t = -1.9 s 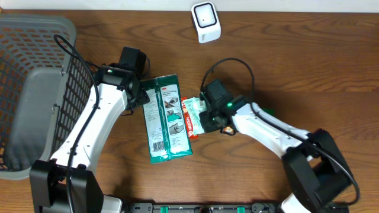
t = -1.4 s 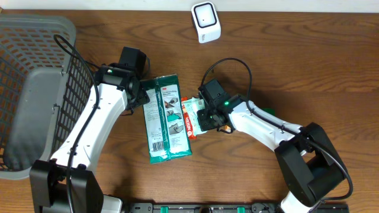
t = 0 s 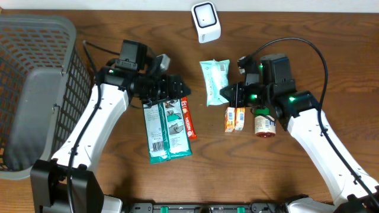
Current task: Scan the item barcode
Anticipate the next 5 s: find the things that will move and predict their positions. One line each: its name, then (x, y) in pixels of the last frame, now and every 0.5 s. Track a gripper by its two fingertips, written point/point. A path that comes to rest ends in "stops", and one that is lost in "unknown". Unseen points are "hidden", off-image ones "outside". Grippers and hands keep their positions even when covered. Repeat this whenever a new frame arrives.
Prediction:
light teal wipes packet: (216, 82) (209, 86) (203, 89) (198, 89) (195, 85) (195, 84) (194, 84) (195, 85) (197, 86) stops
robot's left gripper: (169, 98)/(189, 92) (190, 86)/(203, 85) (194, 82)/(201, 82) (192, 81)/(200, 81) (194, 79)/(196, 79) (194, 77)/(195, 77) (194, 78)/(195, 77) (196, 79)/(196, 79) (196, 78)/(196, 78) (196, 78)/(196, 78) (188, 72)/(192, 71)
robot's right gripper: (222, 92)/(222, 92) (213, 96)/(213, 96) (207, 99)/(207, 99) (202, 98)/(202, 98) (200, 98)/(208, 95) (212, 96)/(215, 92) (202, 103)/(204, 98) (207, 95)/(211, 87) (200, 104)/(201, 97) (199, 100)/(199, 99) (202, 99)/(202, 98)

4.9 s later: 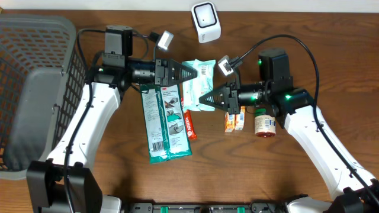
light teal wipes packet: (198, 85) (201, 84) (194, 86) (189, 81) (186, 65) (193, 60) (198, 60) (193, 55) (190, 52) (188, 61) (197, 64)
robot's left gripper: (193, 75)/(196, 74) (174, 68)/(181, 65) (189, 74)/(195, 72) (192, 70)/(193, 70) (183, 49)/(183, 48) (196, 43)/(196, 43) (198, 44)/(198, 43) (190, 36)/(190, 36) (189, 36)/(190, 35) (188, 38)/(190, 32) (148, 26)/(150, 18)
robot's right gripper: (200, 99)/(201, 98) (202, 97)/(202, 97) (195, 97)/(196, 97) (191, 104)/(196, 96) (201, 98)/(203, 90) (196, 88)/(198, 81) (192, 83)/(194, 77) (190, 73)/(194, 67) (189, 68)/(191, 64) (190, 69)/(190, 69) (207, 91)/(207, 91)

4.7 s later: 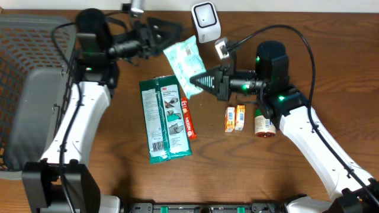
light teal wipes packet: (186, 67) (204, 63) (221, 59) (232, 23) (223, 16) (212, 16) (211, 16) (214, 16) hidden (312, 53) (329, 85)
robot's left gripper: (175, 33)/(178, 25) (146, 33)/(147, 25) (145, 83)/(158, 74) (104, 88)/(127, 79) stops
robot's right gripper: (191, 80)/(192, 80) (225, 85)/(225, 85) (234, 76)/(235, 75) (250, 26)/(250, 25) (231, 16)/(231, 15) (221, 6)/(221, 6) (223, 22)/(223, 22) (226, 21)/(226, 20) (244, 12)/(245, 11) (312, 60)/(312, 60) (323, 91)/(324, 91)

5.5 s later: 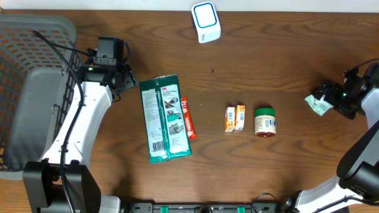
small jar with green lid: (265, 122) (265, 122) (265, 122) (265, 120) (265, 115) (266, 111) (265, 113) (264, 114) (264, 112) (266, 112) (267, 111)
robot's right gripper: (314, 93)/(336, 107) (307, 77)/(332, 91) (265, 97)/(290, 102) (257, 111)/(278, 114) (259, 113)/(274, 115) (263, 103)/(279, 105) (263, 101)/(287, 104) (260, 102)/(286, 108) (258, 107)/(282, 112) (259, 112)/(282, 116) (260, 116)/(281, 118)

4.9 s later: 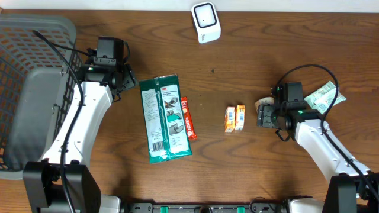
small jar with green lid: (267, 111) (268, 111) (265, 112) (266, 112) (267, 112) (265, 114) (263, 116) (262, 117) (261, 116) (264, 118) (267, 118)
robot's right gripper: (260, 115)/(281, 117) (262, 113)/(278, 114) (264, 114)/(278, 115) (263, 110)/(285, 111) (259, 122)/(276, 123) (262, 124)/(276, 125) (257, 111)/(279, 115) (257, 94)/(277, 99) (254, 107)/(272, 113) (259, 109)/(278, 114) (259, 115)/(278, 122)

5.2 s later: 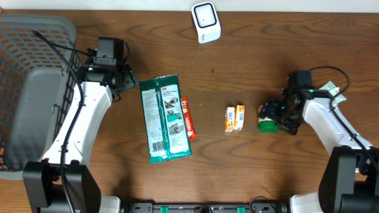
small jar with green lid: (268, 118) (258, 117) (258, 117) (265, 118) (259, 117) (264, 117) (262, 115) stops
robot's right gripper: (260, 116)/(279, 127) (271, 101)/(288, 122) (275, 106)/(282, 113) (259, 123)/(259, 123) (251, 125)/(251, 125) (272, 131)/(272, 131) (277, 116)/(277, 116) (277, 104)/(277, 104) (283, 100)/(286, 100) (281, 113)/(283, 114) (275, 100)/(277, 100)

